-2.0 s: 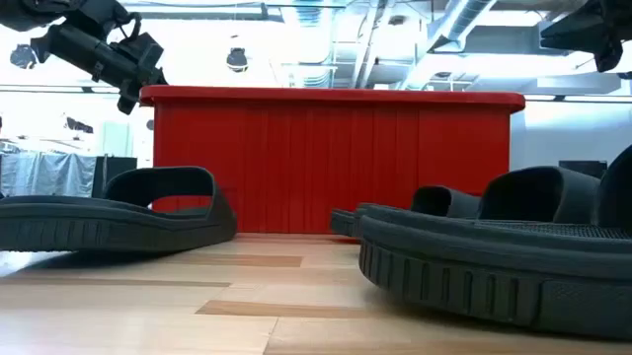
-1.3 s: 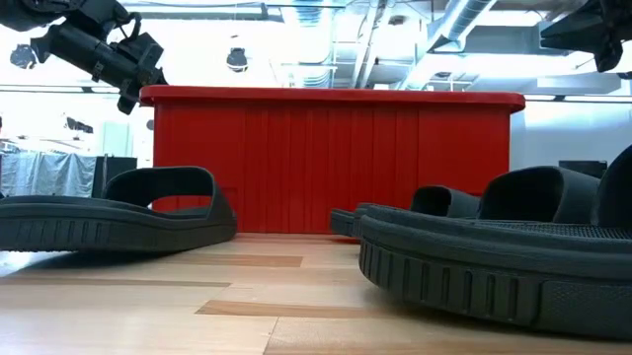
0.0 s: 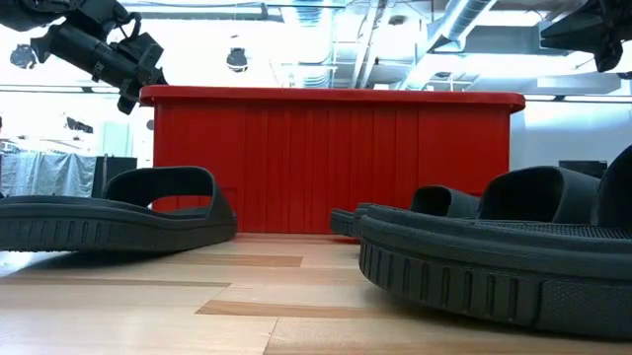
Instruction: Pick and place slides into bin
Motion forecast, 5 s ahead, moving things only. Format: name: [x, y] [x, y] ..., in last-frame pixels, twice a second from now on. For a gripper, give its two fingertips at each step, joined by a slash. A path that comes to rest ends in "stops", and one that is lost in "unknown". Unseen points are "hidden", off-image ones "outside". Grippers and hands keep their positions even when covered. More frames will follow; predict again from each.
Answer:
robot's left gripper: [188, 106]/[189, 106] [188, 106]/[189, 106] [188, 106]/[189, 106] [188, 106]/[189, 106] [188, 106]/[189, 105] [193, 11]/[193, 10] outside outside outside outside outside

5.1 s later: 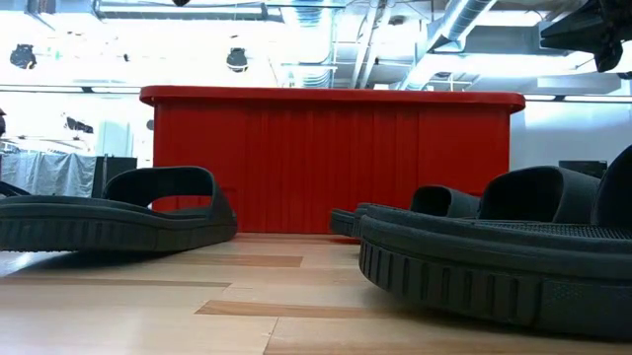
robot's left gripper: outside outside [230, 19]/[230, 18] outside outside outside outside outside outside outside outside

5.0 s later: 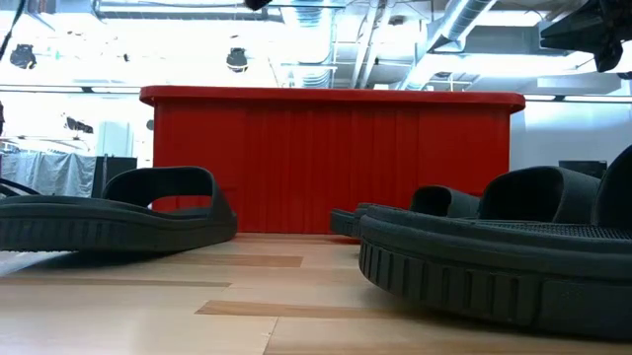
robot's left gripper: outside outside outside outside outside outside outside outside [110, 32]/[106, 30] [92, 59]/[87, 56] [93, 62]/[88, 59]

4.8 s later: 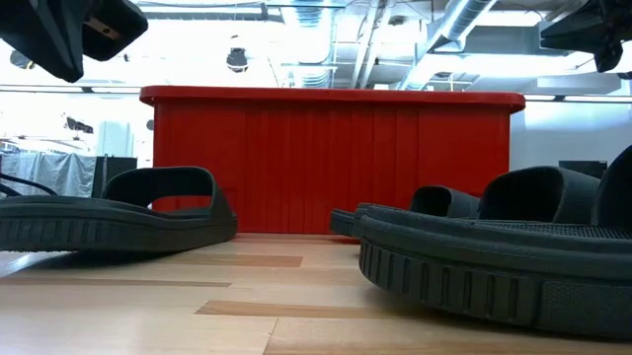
black slide sandal: [115, 215] [115, 215] [115, 215] [115, 215] [115, 216] [115, 217] [115, 220] [115, 224] [112, 223] [106, 222] [97, 225]
robot's left gripper: [93, 62]/[87, 59] [102, 45]/[91, 38] [81, 71]/[15, 26] [95, 154]/[46, 135] [93, 162]/[47, 148] [89, 166]/[42, 152] [74, 246]/[19, 251] [84, 249]/[36, 259] [76, 264]/[60, 268] [64, 268]/[63, 269] [10, 222]/[10, 222]

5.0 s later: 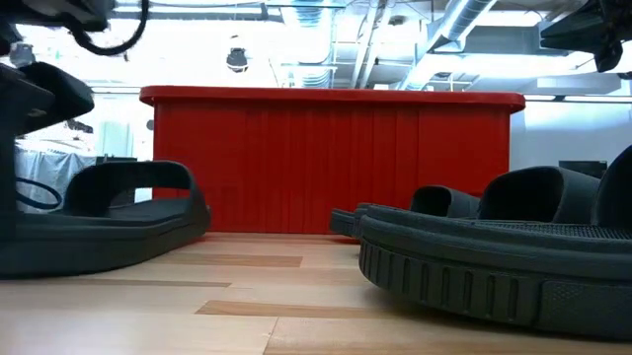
black slide sandal: [97, 225] [76, 180] [76, 116] [127, 79] [211, 32] [261, 3] [260, 2] [251, 0] [242, 6] [231, 25] [238, 69]
robot's left gripper: [10, 222]/[10, 222] outside outside outside outside outside outside outside outside outside [224, 21]/[224, 21]

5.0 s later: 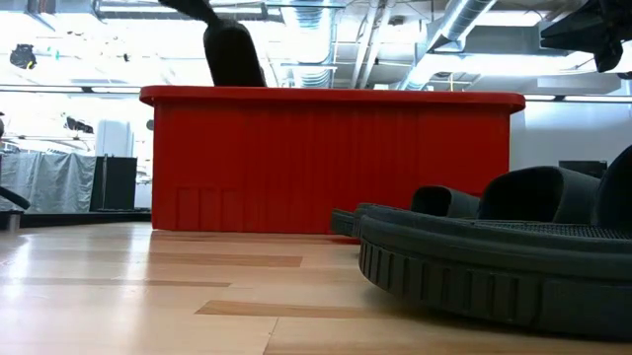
black slide sandal: [238, 69] [247, 123] hidden hidden hidden hidden hidden hidden hidden hidden hidden
robot's left gripper: [224, 21]/[224, 21] [241, 77]/[241, 77] [244, 110]/[244, 110] [243, 122]/[243, 122] [242, 131]/[242, 131] [242, 139]/[241, 139] [239, 154]/[234, 154] [245, 137]/[240, 139] [262, 17]/[262, 13] outside outside

